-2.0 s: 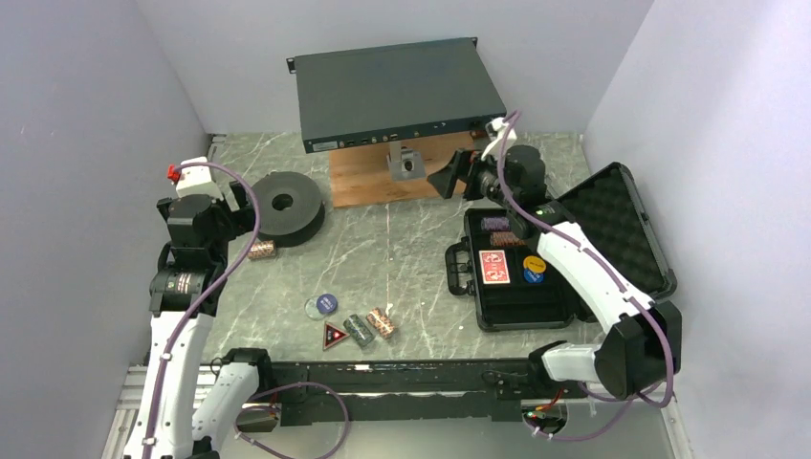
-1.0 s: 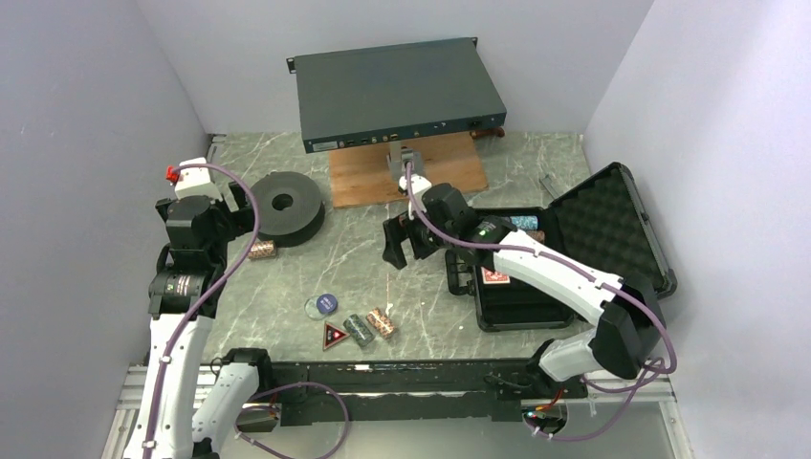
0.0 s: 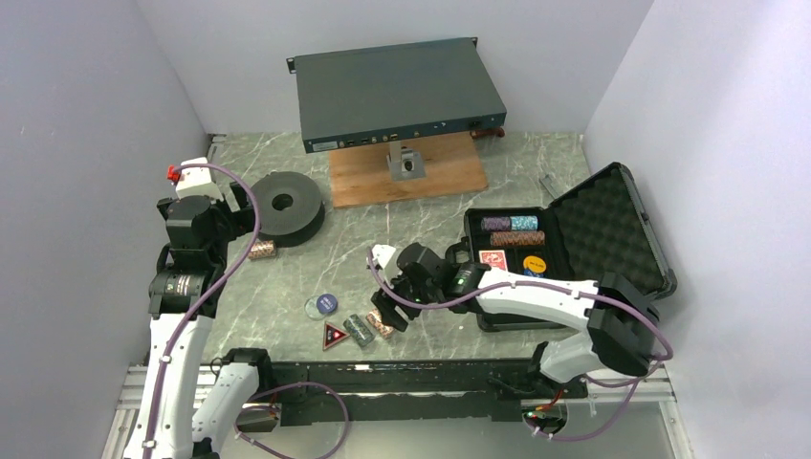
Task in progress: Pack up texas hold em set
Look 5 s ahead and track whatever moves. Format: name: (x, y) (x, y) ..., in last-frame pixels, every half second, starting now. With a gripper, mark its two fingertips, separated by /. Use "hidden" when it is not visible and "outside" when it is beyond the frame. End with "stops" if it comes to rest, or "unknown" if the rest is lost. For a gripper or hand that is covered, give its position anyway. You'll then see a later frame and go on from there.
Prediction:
orange and white poker chip stack: (381, 323) (381, 323) hidden hidden hidden (370, 263) (361, 252) (361, 257) (364, 257) (352, 254) (344, 249)
robot's left gripper: (200, 215)/(245, 204) (200, 215)/(245, 204) (200, 215)/(245, 204) (202, 214)/(247, 204) (249, 203)/(290, 207) (324, 218)/(344, 244) (341, 229)/(355, 254) (347, 234)/(358, 256) (353, 244)/(357, 254) (344, 241)/(351, 250) (333, 236)/(343, 244)
robot's right gripper: (383, 322)/(396, 299) (378, 325)/(392, 305) (379, 330)/(390, 314) (380, 327)/(388, 315) (382, 298)/(392, 287) (370, 266)/(381, 254) (357, 264)/(367, 251) (355, 266)/(364, 252) (356, 265)/(365, 250) (385, 233)/(419, 215) (452, 208)/(482, 211)

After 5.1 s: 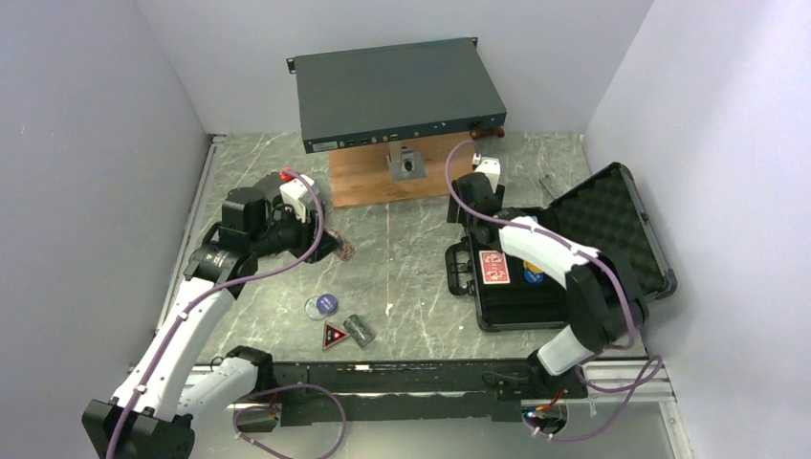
orange and white poker chip stack: (341, 247) (334, 246) (332, 246) (329, 243) (327, 241) (327, 241) (338, 249) hidden (452, 251) hidden (474, 257)
black poker case: (560, 254) (557, 253) (544, 251) (498, 238) (460, 227) stops
robot's left gripper: (331, 235)/(341, 243) (324, 234)/(336, 242) (322, 234)/(333, 241) (317, 231)/(329, 238) (315, 230)/(327, 237) (314, 230)/(326, 237) (348, 238)/(359, 246) (415, 248)/(427, 255) (448, 237)/(461, 241) (455, 238)/(468, 241) (464, 248)/(477, 251)
robot's right gripper: (457, 210)/(484, 213) (457, 222)/(473, 223) (450, 225)/(453, 225) (374, 243)/(377, 241) (361, 255)/(369, 248) (370, 235)/(391, 221) (443, 226)/(475, 220) (480, 205)/(514, 208) (494, 204)/(527, 211) (508, 202)/(540, 212) (506, 203)/(538, 213)

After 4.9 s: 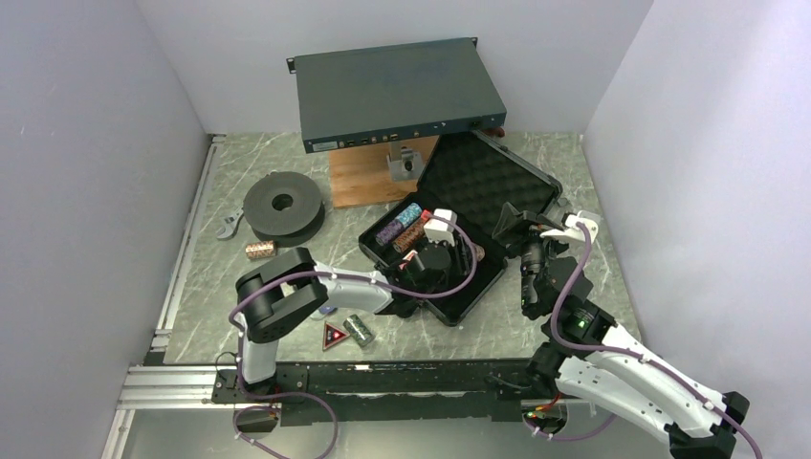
orange and white poker chip stack: (473, 255) (477, 262) (480, 268) (478, 274) (476, 278) (474, 279) hidden hidden hidden hidden hidden
robot's left gripper: (462, 245)/(475, 248) (469, 261)/(482, 264) (472, 261)/(484, 263) (458, 270)/(485, 278) (441, 250)/(474, 261) (357, 222)/(397, 229) (281, 207)/(324, 212) (265, 214)/(307, 220) (251, 215)/(295, 218) stops
robot's right gripper: (507, 203)/(539, 213) (505, 203)/(537, 213) (506, 205)/(539, 215) (503, 204)/(543, 218) (502, 203)/(542, 217) (483, 211)/(520, 217) (449, 257)/(470, 254) (448, 279)/(452, 278) (456, 288)/(459, 287) (470, 282)/(475, 282) (469, 278)/(487, 277)

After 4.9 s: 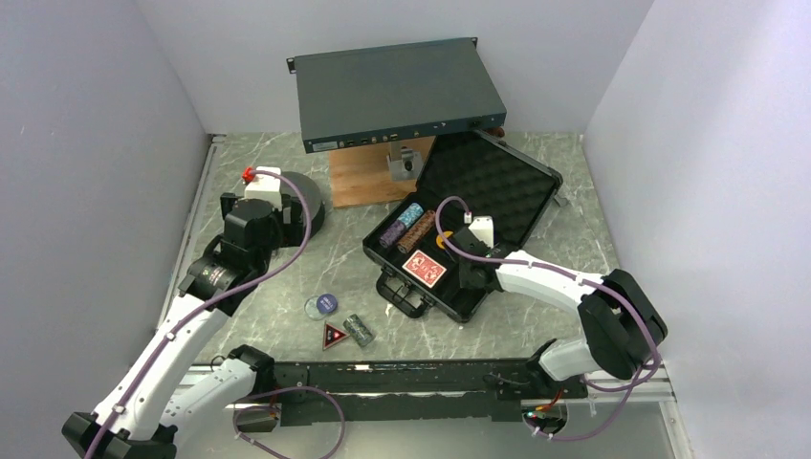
green poker chip stack: (359, 331) (359, 331) (359, 331) (359, 331) (359, 331) (359, 331) (359, 331) hidden hidden hidden (389, 264)
robot's left gripper: (249, 216)/(293, 218) (248, 217)/(291, 219) (242, 216)/(284, 217) (233, 215)/(277, 215) (223, 218)/(268, 216) (219, 217)/(264, 213) (220, 217)/(265, 213) (220, 217)/(265, 213) (220, 218)/(266, 214) (228, 218)/(273, 216) (301, 212)/(334, 229)
robot's right gripper: (472, 278)/(485, 277) (448, 270)/(482, 265) (422, 264)/(453, 254) (380, 296)/(401, 271) (359, 322)/(375, 294) (354, 329)/(370, 303) (350, 331)/(362, 310) (359, 325)/(368, 312) (363, 321)/(373, 309) (372, 295)/(383, 283) (386, 273)/(397, 262)

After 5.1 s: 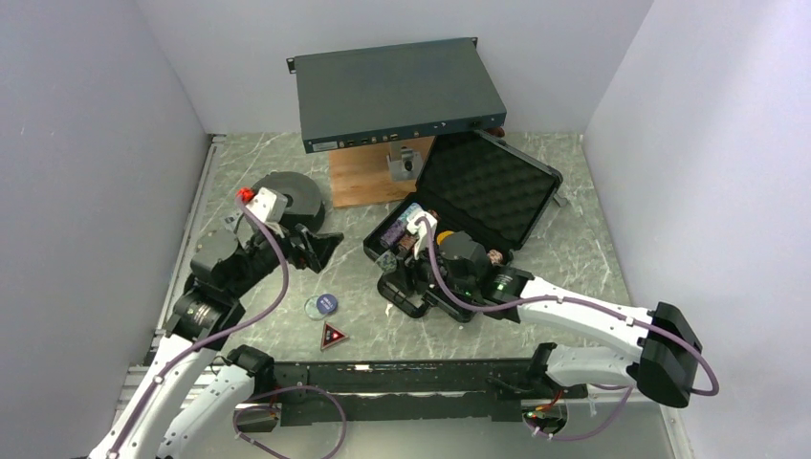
green poker chip stack: (389, 264) (387, 261) (374, 267) (365, 265) (363, 264) (360, 264) (360, 265) (381, 271) (419, 266) (453, 265) (466, 276)
robot's left gripper: (313, 216)/(342, 233) (351, 225)/(362, 240) (359, 241)/(367, 256) (363, 256)/(367, 269) (363, 255)/(367, 268) (365, 261)/(367, 268) (361, 257)/(366, 266) (367, 253)/(373, 259) (410, 242)/(417, 250) (460, 249)/(469, 257) (464, 271)/(474, 277)
robot's right gripper: (385, 274)/(395, 263) (381, 274)/(390, 261) (371, 282)/(377, 268) (362, 282)/(366, 268) (359, 283)/(363, 268) (357, 282)/(360, 268) (358, 275)/(368, 251) (403, 239)/(436, 220) (459, 203)/(503, 200) (511, 182)/(556, 184) (579, 165)/(595, 175)

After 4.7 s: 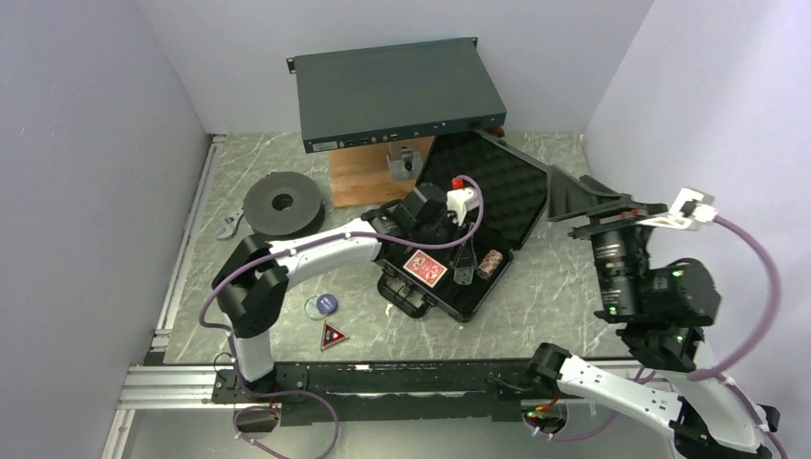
green poker chip stack: (465, 269) (468, 283) (473, 282) (473, 282) (473, 283) (473, 284) (474, 283) (471, 288) (465, 295) stops
robot's left gripper: (466, 257)/(476, 265) (468, 275)/(478, 281) (473, 274)/(484, 280) (474, 273)/(485, 279) (476, 273)/(487, 279) (479, 274)/(502, 291) (487, 256)/(500, 265) (485, 272)/(485, 272) (476, 280)/(483, 285) (450, 275)/(459, 282) (369, 253)/(394, 269)
robot's right gripper: (551, 164)/(583, 173) (604, 171)/(604, 179) (611, 164)/(609, 176) (616, 163)/(614, 180) (581, 159)/(593, 179) (561, 160)/(580, 181) (543, 161)/(567, 179) (539, 162)/(565, 179) (530, 162)/(559, 179) (495, 168)/(535, 181) (453, 194)/(498, 192)

